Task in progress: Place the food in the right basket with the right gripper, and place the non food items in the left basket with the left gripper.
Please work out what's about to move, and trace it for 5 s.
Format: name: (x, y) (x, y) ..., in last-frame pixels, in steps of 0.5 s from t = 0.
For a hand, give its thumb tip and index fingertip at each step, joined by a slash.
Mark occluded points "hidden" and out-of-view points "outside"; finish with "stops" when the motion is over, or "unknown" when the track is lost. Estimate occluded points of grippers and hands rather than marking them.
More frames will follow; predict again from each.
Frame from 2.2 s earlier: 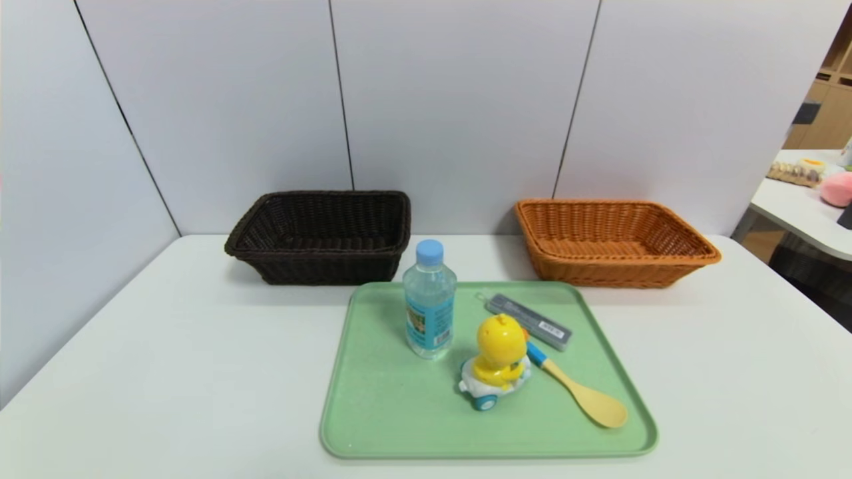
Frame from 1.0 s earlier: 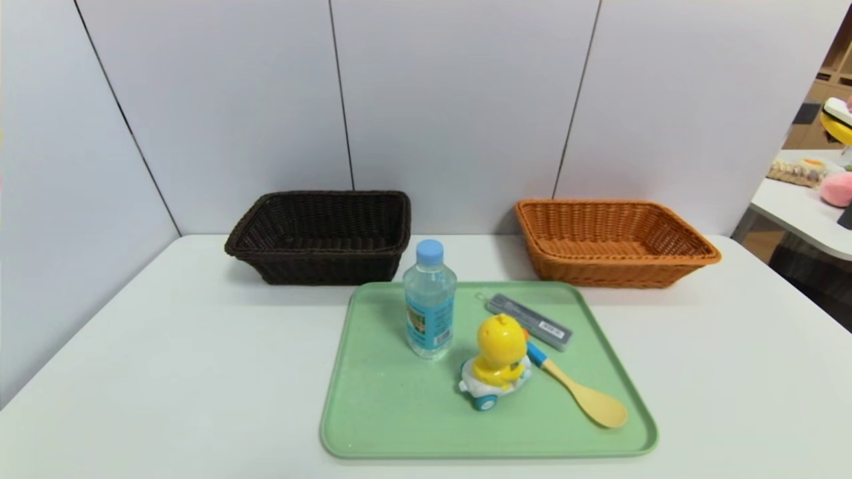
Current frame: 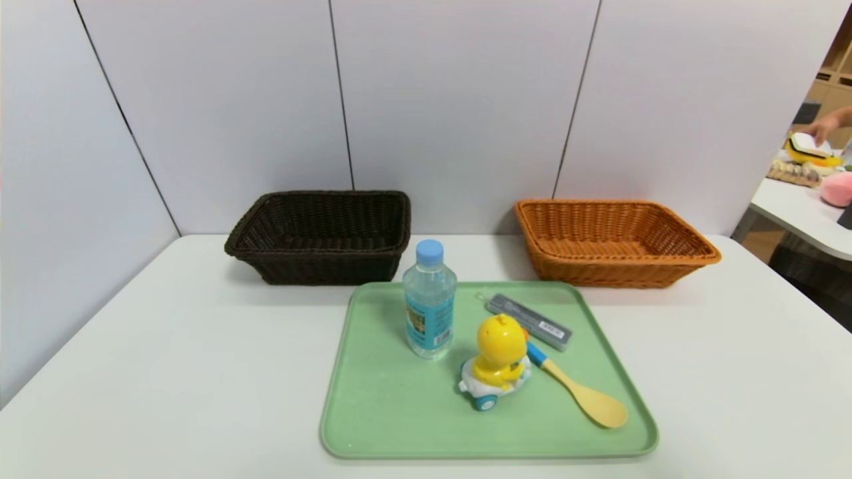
human hand: (817, 144)/(807, 136) (811, 145)/(791, 141) (818, 154)/(801, 152) (825, 164)/(811, 162) (825, 164)/(813, 161) (827, 171)/(817, 168) (842, 169)/(834, 167) outside outside outside outside
robot's left gripper: outside outside (22, 245) (211, 257) (244, 286) (263, 323) (347, 368) (433, 372) (459, 398) (469, 400) (476, 401)
robot's right gripper: outside outside outside (828, 252) (758, 291) (721, 343) (726, 333) (732, 304) (735, 275) (741, 272) (752, 266)

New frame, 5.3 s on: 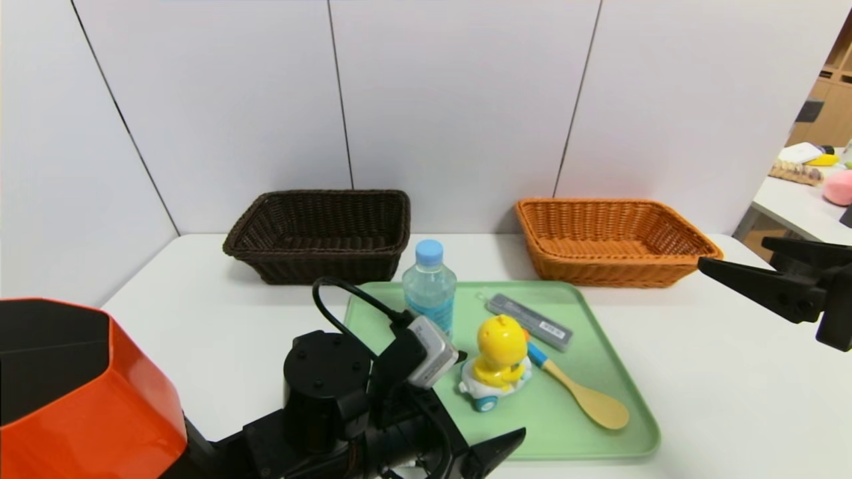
yellow duck toy car: (497, 363) (497, 363) (497, 363) (497, 363) (497, 363) (497, 363) (497, 363) (496, 355) (495, 350) (499, 343) (514, 333)
robot's left gripper: (480, 397) (492, 385) (492, 383) (496, 379) (501, 376) (497, 373) (499, 367) (497, 366) (494, 363) (500, 350) (514, 349)
robot's right gripper: (752, 263) (749, 265) (758, 271) (768, 277) (771, 276) (769, 280) (767, 283) (766, 286) (764, 292) (764, 298) (769, 306)

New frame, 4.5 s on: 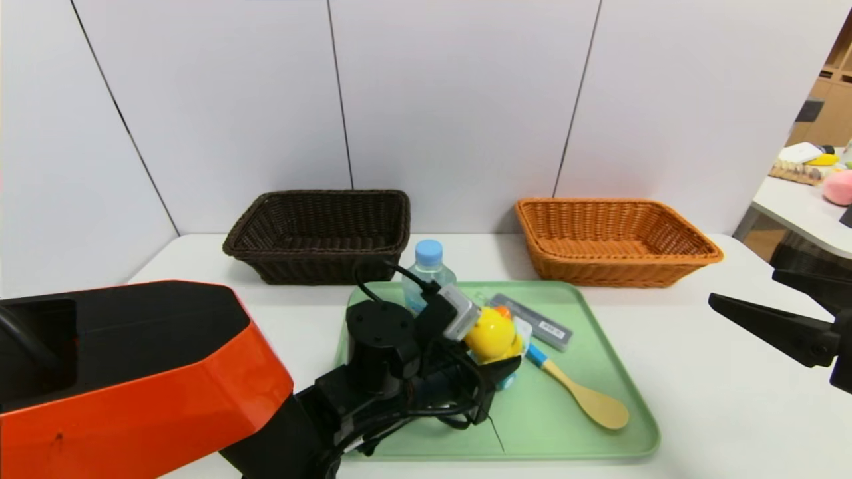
yellow duck toy car: (498, 343) (512, 337) (546, 281) (547, 92) (362, 72) (324, 143) (311, 185) (311, 205) (309, 215) (312, 220) (314, 223)
robot's left gripper: (499, 352) (512, 350) (546, 298) (552, 114) (368, 96) (316, 164) (315, 200) (311, 216) (312, 224) stops
robot's right gripper: (764, 298) (769, 305) (776, 315) (781, 316) (786, 307) (799, 287) (799, 280) (794, 279) stops

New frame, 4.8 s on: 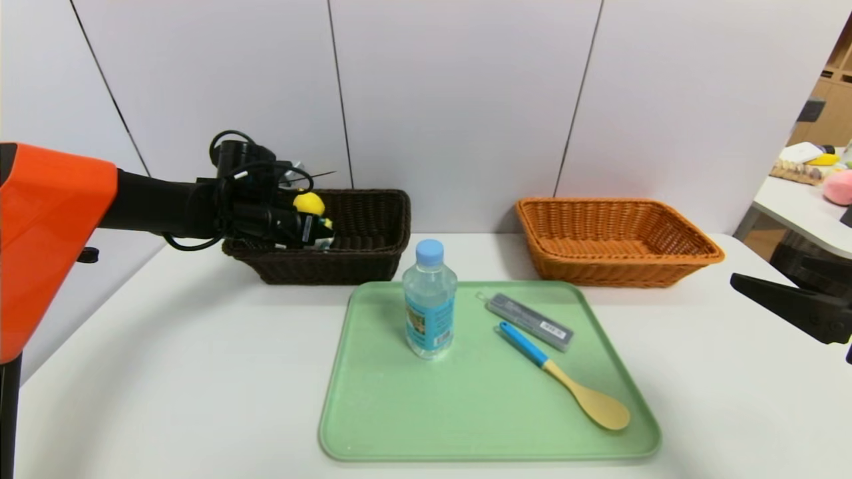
robot's left gripper: (312, 230) (307, 213) (290, 167) (248, 237) (237, 268) (235, 282) (234, 282) (235, 280) (236, 281) stops
robot's right gripper: (789, 282) (792, 278) (769, 274) (650, 298) (536, 312) (479, 320) (455, 315) (442, 314) (434, 305) stops

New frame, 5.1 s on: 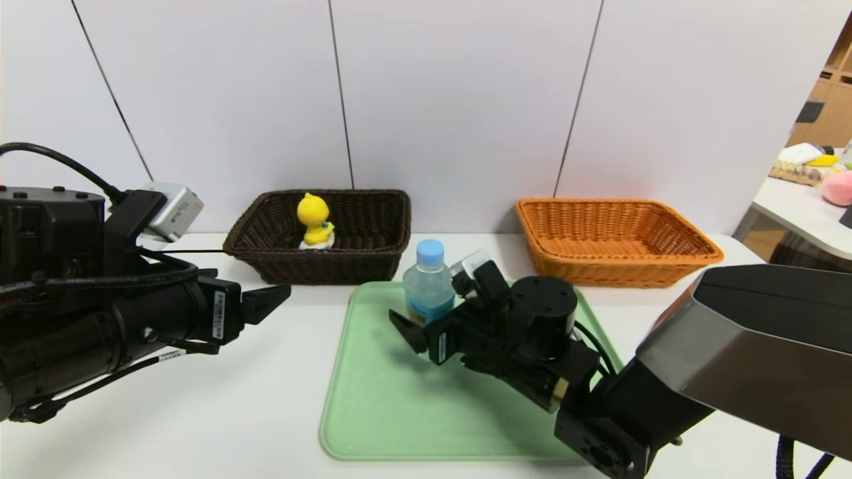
water bottle with blue cap: (429, 302) (431, 299) (433, 294) (454, 262) (540, 198) (625, 133) (642, 137) (637, 167) (636, 187) (632, 200) (630, 208)
robot's left gripper: (240, 285) (243, 288) (245, 290) (247, 293) (249, 294) (265, 292) stops
robot's right gripper: (430, 302) (426, 300) (426, 298) (444, 270) (511, 190) (626, 117) (632, 154) (623, 179) (628, 193) (628, 206) (629, 207)

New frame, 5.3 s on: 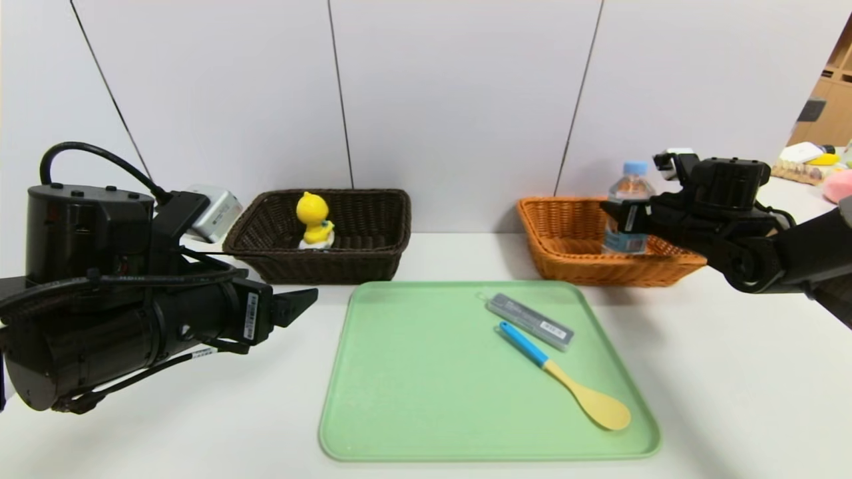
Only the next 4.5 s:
robot's left gripper: (270, 287) (270, 286) (272, 251) (282, 240) (277, 246) (268, 252) (267, 251) (264, 256) stops
robot's right gripper: (629, 207) (632, 206) (648, 179) (695, 128) (687, 206) (658, 321) (629, 352) (591, 366) (563, 365) (543, 366)

